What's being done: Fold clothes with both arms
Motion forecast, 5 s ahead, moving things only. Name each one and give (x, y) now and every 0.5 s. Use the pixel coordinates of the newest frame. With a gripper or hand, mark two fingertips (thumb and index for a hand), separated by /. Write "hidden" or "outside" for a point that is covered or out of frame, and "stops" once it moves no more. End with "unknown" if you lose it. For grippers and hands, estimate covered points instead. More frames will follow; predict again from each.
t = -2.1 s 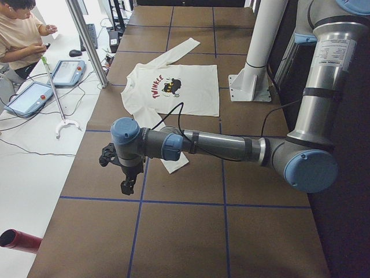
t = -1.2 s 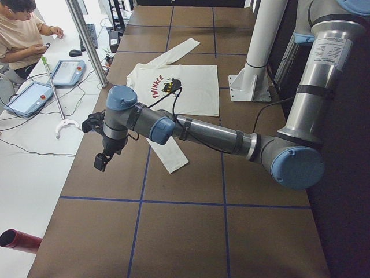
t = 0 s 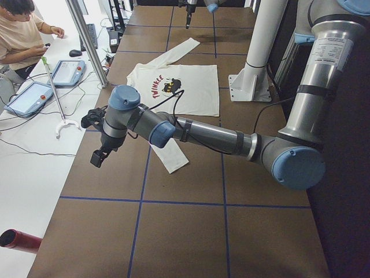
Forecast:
hand on the right: (58, 34)/(62, 37) (60, 35)/(65, 37) (50, 28)/(52, 27) (39, 20)/(39, 16) (33, 16)/(32, 11) (33, 17)/(32, 11) stops
robot's left gripper: (98, 166)/(114, 152) (98, 166)/(114, 152) (98, 166)/(114, 152) (98, 166)/(114, 152) (98, 166)/(114, 152) (98, 166)/(114, 152) (99, 168)/(115, 153) (102, 170)/(117, 156) (105, 175)/(120, 159) (109, 180)/(124, 164) (109, 179)/(124, 163)
robot's right gripper: (186, 29)/(186, 27) (189, 35)/(189, 32) (190, 38)/(190, 35) (190, 40)/(190, 36) (190, 40)/(190, 38) (189, 39)/(189, 39) (181, 35)/(181, 35) (165, 31)/(165, 31) (148, 45)/(148, 45) (148, 78)/(148, 78) (146, 86)/(147, 81)

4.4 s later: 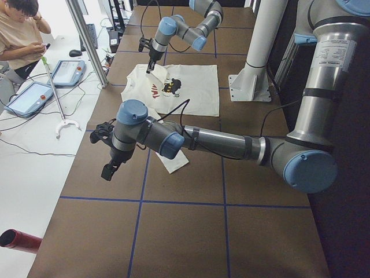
hand on the right: (34, 18)/(35, 12) (34, 18)/(35, 12) (34, 17)/(35, 12) (34, 17)/(35, 12) (35, 18)/(36, 12) (35, 18)/(36, 12) (36, 18)/(37, 12) (36, 19)/(38, 13) (38, 16)/(39, 9) (39, 14)/(41, 4) (40, 14)/(41, 4)
robot's left gripper: (108, 179)/(123, 163) (110, 180)/(124, 164) (102, 166)/(118, 152) (129, 149)/(143, 136) (162, 155)/(173, 143) (174, 161)/(185, 151) (178, 164)/(188, 155) (180, 165)/(190, 156) (181, 165)/(190, 157) (182, 164)/(187, 160) (183, 158)/(183, 158)
robot's right gripper: (148, 73)/(148, 73) (146, 85)/(147, 82) (141, 80)/(145, 72) (137, 54)/(140, 46) (144, 34)/(143, 27) (150, 27)/(149, 21) stops

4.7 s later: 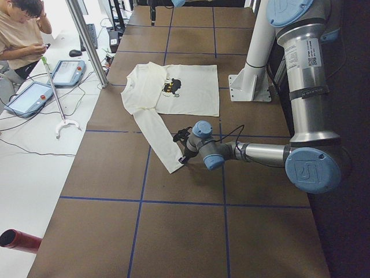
cream long-sleeve shirt: (166, 100) (166, 98) (166, 96) (168, 92) (169, 90) stops
hand on the right: (40, 13)/(42, 2) (40, 14)/(41, 5) (40, 15)/(40, 8) (40, 16)/(40, 9) (40, 16)/(41, 9) (41, 15)/(42, 7) (41, 14)/(43, 7) (38, 16)/(39, 10) (32, 15)/(32, 9) (31, 14)/(31, 8) (30, 13)/(29, 7)
robot's left gripper: (183, 163)/(185, 161) (178, 154)/(178, 153) (147, 128)/(148, 128) (133, 85)/(133, 85) (139, 60)/(139, 60) (151, 64)/(151, 63) (161, 64)/(161, 64) (165, 59)/(165, 59) (160, 55)/(165, 48) (157, 64)/(164, 56) (171, 82)/(177, 72)
robot's right gripper: (153, 26)/(152, 20) (153, 26)/(152, 20) (153, 27)/(152, 21) (154, 27)/(153, 21) (155, 27)/(154, 21) (155, 27)/(154, 20) (155, 27)/(154, 20) (155, 27)/(154, 20) (155, 28)/(154, 22) (161, 39)/(161, 33) (189, 49)/(190, 44)

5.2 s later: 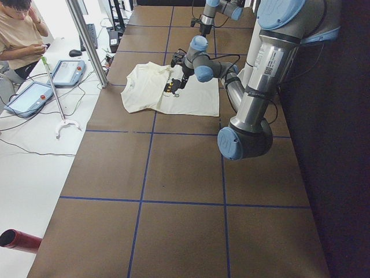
hand on the right: (30, 13)/(28, 6) (30, 14)/(29, 8) (31, 16)/(29, 10) (30, 15)/(28, 9) (30, 14)/(28, 9) (31, 14)/(30, 9) (40, 20)/(43, 16) (47, 25)/(52, 22) (40, 20)/(42, 15) (33, 15)/(33, 9) (33, 15)/(34, 9)
robot's left gripper: (180, 88)/(184, 78) (202, 105)/(203, 96) (211, 113)/(211, 106) (214, 118)/(213, 111) (215, 118)/(215, 112) (216, 116)/(216, 113) (216, 113)/(216, 113) (215, 110)/(215, 110) (213, 108)/(213, 108) stops
robot's right gripper: (198, 52)/(199, 47) (207, 54)/(209, 50) (208, 54)/(210, 50) (208, 54)/(210, 50) (208, 54)/(210, 50) (208, 54)/(210, 50) (208, 54)/(210, 50) (211, 56)/(213, 52) (213, 60)/(214, 56) (212, 64)/(214, 61) (213, 66)/(214, 63)

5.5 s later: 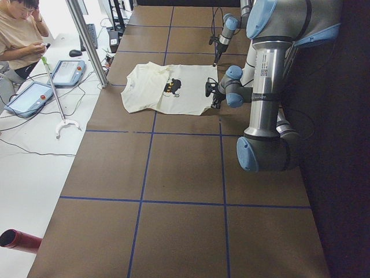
cream long-sleeve shirt: (169, 89) (169, 89) (169, 89) (175, 87) (181, 85) (176, 86) (172, 88) (171, 89) stops
hand on the right: (34, 15)/(34, 9) (33, 13)/(34, 6) (32, 11)/(32, 3) (31, 9)/(30, 2) (30, 7)/(29, 1) (31, 8)/(30, 1) stops
robot's left gripper: (212, 107)/(212, 107) (212, 107)/(212, 107) (212, 107)/(212, 107) (213, 100)/(213, 100) (223, 77)/(223, 77) (206, 74)/(206, 74) (170, 81)/(170, 81) (152, 97)/(152, 97) (148, 108)/(148, 108) (150, 106)/(152, 102) (164, 107)/(169, 97)
robot's right gripper: (213, 67)/(215, 64) (214, 68)/(215, 65) (215, 67)/(215, 67) (214, 61)/(214, 61) (220, 39)/(220, 39) (209, 32)/(209, 32) (181, 36)/(181, 36) (164, 50)/(164, 50) (159, 59)/(159, 59) (158, 62)/(161, 58) (158, 59)/(162, 53)

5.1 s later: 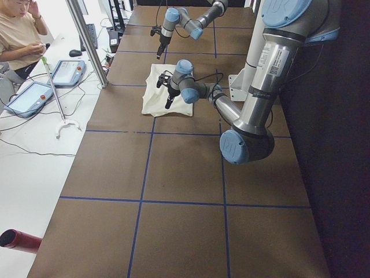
cream long-sleeve shirt: (168, 90) (168, 90) (168, 90) (168, 91) (167, 92) (161, 96) (155, 99) (150, 101) (146, 104) stops
robot's left gripper: (167, 108)/(171, 98) (184, 114)/(186, 106) (190, 116)/(191, 108) (190, 115)/(191, 111) (186, 115)/(187, 114) (159, 124)/(160, 124) (123, 121)/(124, 120) (111, 119)/(113, 116) (112, 118)/(119, 109) stops
robot's right gripper: (158, 59)/(162, 53) (158, 59)/(162, 53) (158, 59)/(162, 53) (158, 59)/(162, 53) (159, 57)/(163, 52) (159, 57)/(163, 51) (159, 56)/(163, 50) (159, 57)/(163, 52) (156, 66)/(160, 61) (154, 79)/(158, 75) (157, 84)/(159, 79)

